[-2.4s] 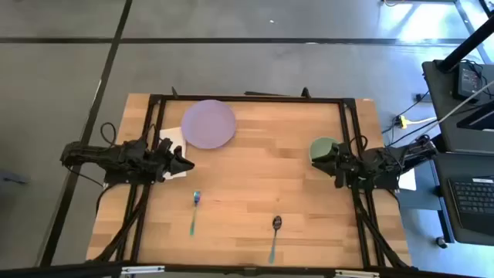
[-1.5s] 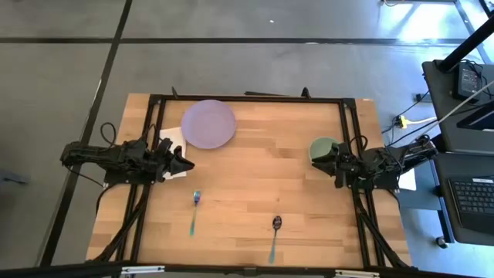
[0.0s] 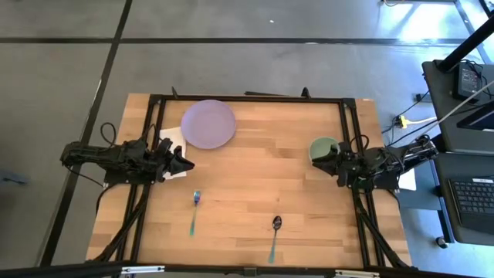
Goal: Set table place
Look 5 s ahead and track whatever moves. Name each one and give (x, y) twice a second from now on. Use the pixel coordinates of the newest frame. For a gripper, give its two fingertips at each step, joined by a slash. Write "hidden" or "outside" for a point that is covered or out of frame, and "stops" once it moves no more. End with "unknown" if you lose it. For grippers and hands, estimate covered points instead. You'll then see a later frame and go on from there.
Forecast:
robot's left gripper: (194, 166)/(193, 168) (194, 166)/(193, 167) (192, 142)/(192, 144) (191, 138)/(191, 139) (179, 134)/(177, 135) (177, 132)/(175, 134) (198, 150)/(195, 153) (221, 157)/(222, 162) (223, 143)/(226, 148) (220, 143)/(224, 148) (221, 149)/(221, 149)
robot's right gripper: (313, 164)/(312, 162) (328, 147)/(325, 145) (331, 128)/(330, 127) (326, 126)/(325, 126) (310, 128)/(310, 128) (285, 140)/(286, 139) (270, 148)/(271, 147) (264, 150)/(266, 149) (262, 154)/(263, 154) stops

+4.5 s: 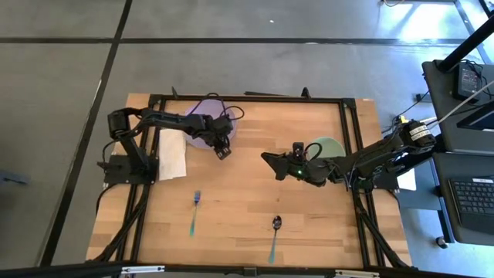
purple plate: (209, 124) (212, 126) (238, 164) (239, 168) (241, 173) stops
robot's left gripper: (220, 143)/(224, 148) (221, 149)/(221, 149) (235, 186)/(235, 186) (241, 195)/(241, 197) (250, 192)/(249, 199) (253, 167)/(254, 175) (254, 152)/(255, 160) (253, 143)/(255, 150) stops
robot's right gripper: (262, 154)/(263, 154) (262, 154)/(263, 154) (268, 140)/(269, 139) (270, 132)/(271, 131) (274, 144)/(275, 143) (308, 168)/(310, 167) (320, 174)/(323, 174) (318, 175)/(320, 174) (310, 175)/(312, 174) (306, 170)/(308, 169) (303, 171)/(306, 167)

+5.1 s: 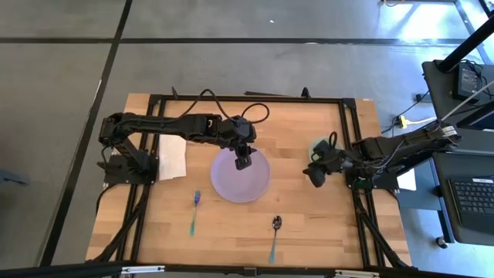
green bowl: (326, 154) (326, 154) (318, 155) (310, 157) (284, 152) (265, 150) (250, 163) (248, 166) (248, 161) (247, 158) (244, 159)
robot's left gripper: (253, 142)/(255, 150) (253, 142)/(255, 150) (253, 142)/(256, 150) (253, 142)/(256, 150) (262, 141)/(265, 148) (209, 138)/(213, 146) (187, 117)/(193, 123) (183, 113)/(189, 120) stops
robot's right gripper: (303, 172)/(308, 167) (322, 175)/(329, 169) (321, 174)/(326, 169) (302, 169)/(302, 168) (279, 163)/(279, 163) (261, 171)/(261, 171) (243, 183)/(243, 183) (241, 185)/(241, 184) (243, 181)/(243, 181) (249, 178)/(249, 177) (244, 179)/(244, 178)

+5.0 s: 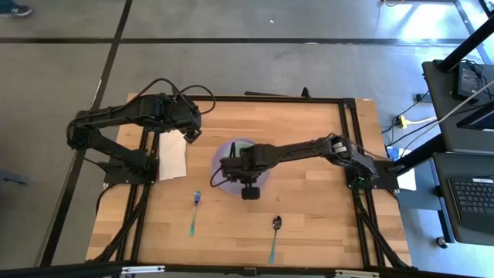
iridescent fork: (194, 212) (194, 212) (194, 212) (194, 212) (194, 212) (194, 212) (194, 212) (194, 212) hidden hidden (200, 165)
robot's left gripper: (183, 112)/(189, 119) (183, 112)/(189, 119) (180, 113)/(187, 119) (180, 149)/(187, 154) (185, 186)/(192, 189) (193, 211)/(199, 214) (190, 206)/(196, 208) (193, 212)/(199, 214) (194, 210)/(195, 210) (195, 187)/(195, 187) (200, 162)/(200, 162)
robot's right gripper: (244, 179)/(244, 178) (246, 182)/(246, 180) (248, 177)/(250, 172) (271, 178)/(274, 172) (292, 179)/(295, 173) (292, 180)/(294, 175) (284, 183)/(287, 177) (282, 183)/(285, 178) stops

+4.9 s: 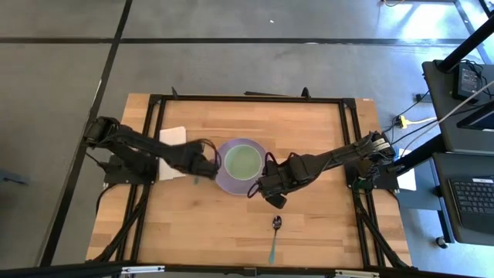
robot's left gripper: (200, 165)/(200, 165) (203, 161)/(203, 162) (206, 166)/(207, 166) (206, 165)/(209, 165) (206, 145)/(209, 146) (216, 121)/(218, 122) (219, 129)/(221, 132) (219, 131)/(221, 132) (219, 127)/(220, 128) (217, 120)/(219, 122) (211, 117)/(212, 117)
robot's right gripper: (279, 184)/(282, 179) (279, 185)/(282, 179) (279, 184)/(282, 178) (281, 185)/(284, 180) (295, 211)/(301, 208) (285, 244)/(290, 242) (277, 254)/(281, 252) (268, 246)/(273, 244) (269, 242)/(274, 241) (269, 234)/(271, 234) (274, 229)/(274, 229)

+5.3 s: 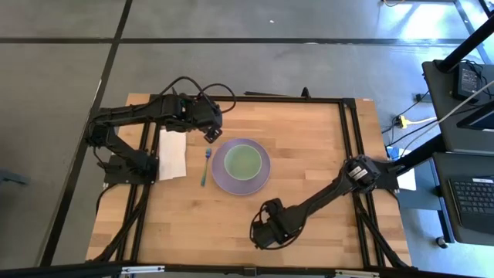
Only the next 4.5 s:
spoon with teal handle: hidden (273, 203) (257, 165) (255, 161) (250, 167) stops
robot's left gripper: (206, 115)/(206, 116) (194, 112)/(195, 114) (176, 101)/(177, 102) (171, 98)/(171, 98) (170, 96)/(171, 97) (170, 95)/(170, 95) (169, 95)/(171, 96) (157, 91)/(159, 93) (100, 87)/(101, 87) (175, 117)/(175, 118)
robot's right gripper: (276, 226)/(277, 226) (274, 207)/(274, 207) (258, 164)/(258, 164) (254, 167)/(254, 167) (252, 170)/(252, 170) (252, 173)/(252, 173) (250, 167)/(252, 166) (275, 133)/(276, 130) (350, 107)/(351, 105) (305, 148)/(304, 145)

